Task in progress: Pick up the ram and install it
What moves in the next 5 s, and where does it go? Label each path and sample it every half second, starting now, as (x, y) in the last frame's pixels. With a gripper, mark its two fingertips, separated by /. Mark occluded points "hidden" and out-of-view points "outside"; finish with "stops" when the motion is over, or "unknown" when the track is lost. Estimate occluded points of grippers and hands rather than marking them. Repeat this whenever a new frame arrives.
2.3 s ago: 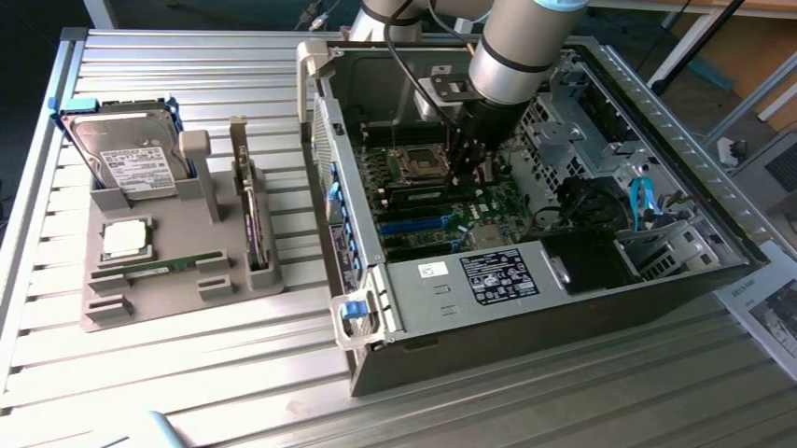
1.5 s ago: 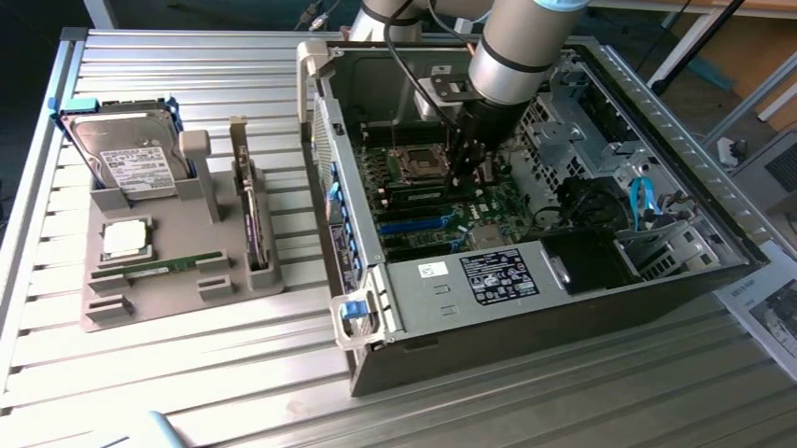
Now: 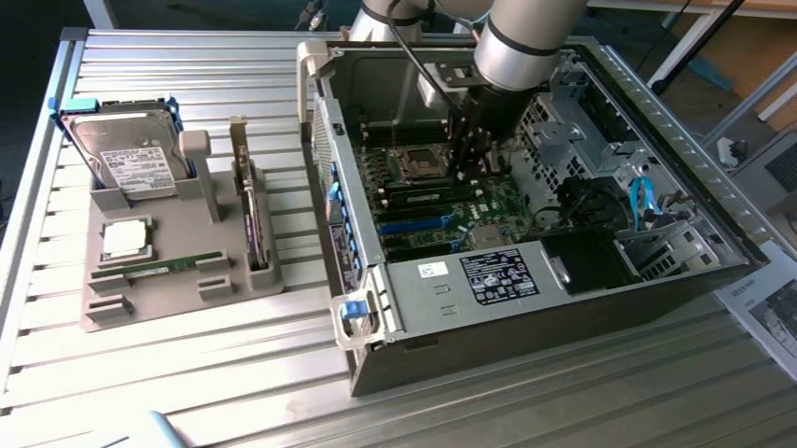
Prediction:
black robot gripper: (453, 182)/(452, 177) (459, 174)/(457, 169) (462, 167)/(461, 162) (466, 162)/(464, 157) (468, 157)/(467, 152) (471, 153)/(470, 148) (473, 149)/(472, 144) stops

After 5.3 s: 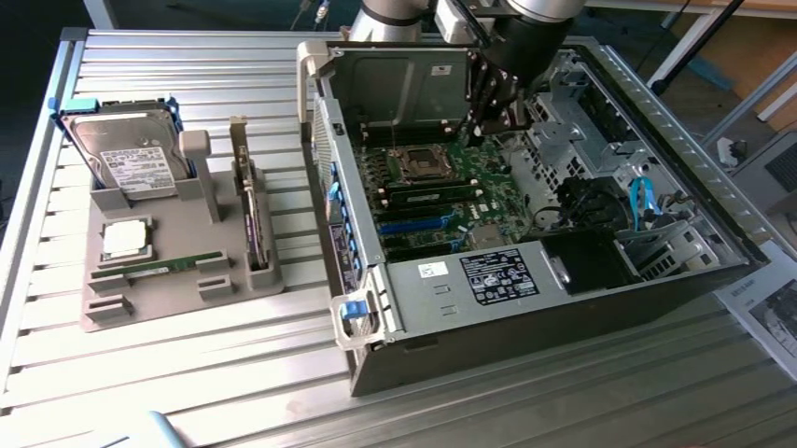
black robot gripper: (472, 146)/(471, 141) (472, 146)/(471, 141) (473, 146)/(472, 141) (474, 146)/(473, 141) (480, 145)/(479, 140) (485, 145)/(484, 140) (492, 144)/(491, 139) (499, 144)/(498, 139) (504, 144)/(503, 139) stops

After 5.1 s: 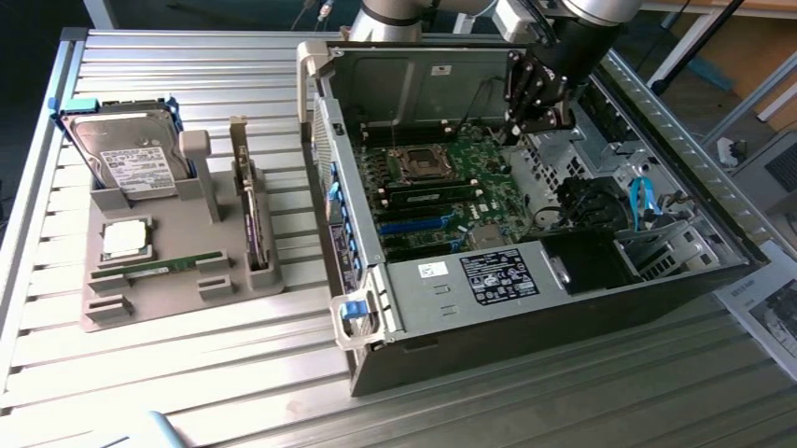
black robot gripper: (507, 144)/(506, 139) (506, 147)/(505, 142) (504, 151)/(503, 146) (501, 156)/(500, 151) (499, 161)/(497, 156) (496, 165)/(495, 160) (494, 169)/(492, 164) (491, 172)/(490, 167) (489, 175)/(488, 170) (486, 178)/(485, 174) (484, 183)/(482, 178)

